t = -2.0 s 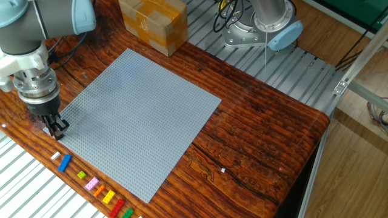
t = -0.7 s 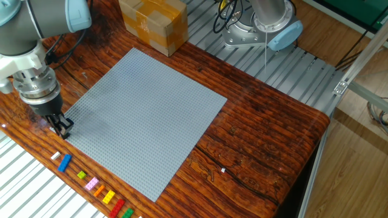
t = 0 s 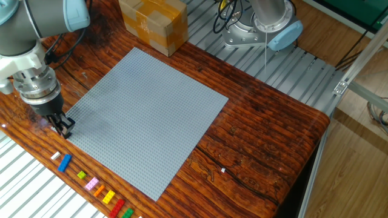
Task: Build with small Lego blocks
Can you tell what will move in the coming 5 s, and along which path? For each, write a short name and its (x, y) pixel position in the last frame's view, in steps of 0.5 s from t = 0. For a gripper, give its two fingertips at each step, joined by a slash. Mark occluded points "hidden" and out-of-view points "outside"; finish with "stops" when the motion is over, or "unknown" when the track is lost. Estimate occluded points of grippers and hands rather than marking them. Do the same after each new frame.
gripper: (68, 137)/(64, 134) (70, 138)/(63, 134) (72, 138)/(62, 132) (72, 133)/(62, 128) (71, 130)/(62, 124) (66, 128)/(61, 124) (63, 130)/(58, 126) (61, 131)/(57, 128) (60, 132)/(58, 130) (60, 134)/(59, 133) (62, 131)/(61, 131)

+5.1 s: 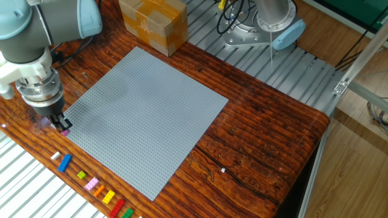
gripper: (62, 131)/(62, 131) (63, 131)/(63, 131) (63, 131)/(63, 131) (64, 132)/(64, 132) (61, 137)/(61, 136) (61, 134)/(61, 134) (61, 129)/(61, 129) (64, 128)/(60, 123) (64, 134)/(58, 126) (58, 147)/(47, 135) (54, 155)/(40, 141)

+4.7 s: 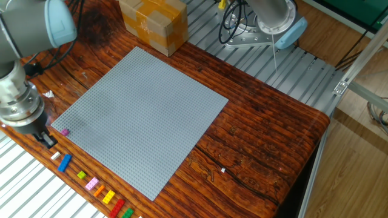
gripper: (55, 151)/(43, 139) (56, 157)/(40, 142) (62, 158)/(44, 143) (61, 159)/(44, 146) (59, 160)/(43, 147) (59, 161)/(44, 148) (59, 161)/(48, 151) (58, 161)/(49, 152) stops

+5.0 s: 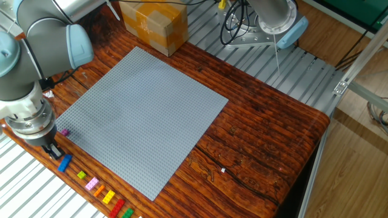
white Lego brick: (56, 156) (56, 156) (56, 156) (56, 155) (55, 154) (59, 147) (64, 140) (69, 133) (72, 134) stops
gripper: (57, 159)/(51, 153) (57, 160)/(52, 155) (56, 160)/(52, 155) (54, 158)/(53, 156) (52, 156)/(52, 156) (49, 146)/(48, 146) (58, 137)/(58, 137) (66, 136)/(65, 136) (69, 137)/(69, 137) stops

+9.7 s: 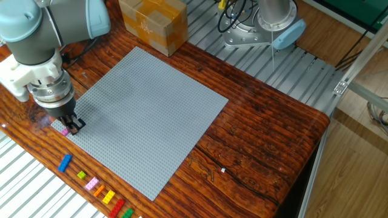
gripper: (73, 131)/(72, 131) (72, 133)/(72, 133) (71, 135)/(71, 135) (70, 137)/(70, 136) (70, 138)/(69, 137) (69, 138)/(69, 138) (75, 136)/(70, 132) (77, 139)/(70, 133) (78, 138)/(70, 132) (76, 134)/(69, 128) (75, 132)/(69, 127)

